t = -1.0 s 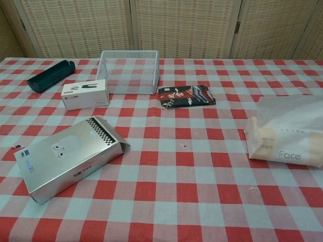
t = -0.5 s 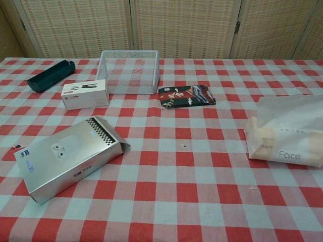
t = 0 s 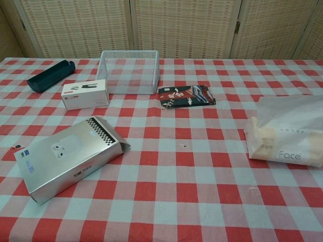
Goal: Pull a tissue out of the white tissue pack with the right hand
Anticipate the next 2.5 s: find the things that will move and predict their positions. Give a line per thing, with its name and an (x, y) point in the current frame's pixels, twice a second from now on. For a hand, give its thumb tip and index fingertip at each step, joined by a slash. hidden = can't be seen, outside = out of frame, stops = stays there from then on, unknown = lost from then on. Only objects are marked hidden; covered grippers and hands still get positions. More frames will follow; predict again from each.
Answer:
white tissue: (294, 112) (294, 112) (294, 113) (296, 115) (297, 87) (299, 42)
white and peach tissue pack: (288, 142) (288, 142) (288, 141) (288, 140) (288, 119) (288, 114)
right robot hand: outside (317, 124)/(297, 95) (309, 115)/(298, 92) (309, 115)/(312, 105) (307, 72)/(315, 64) outside

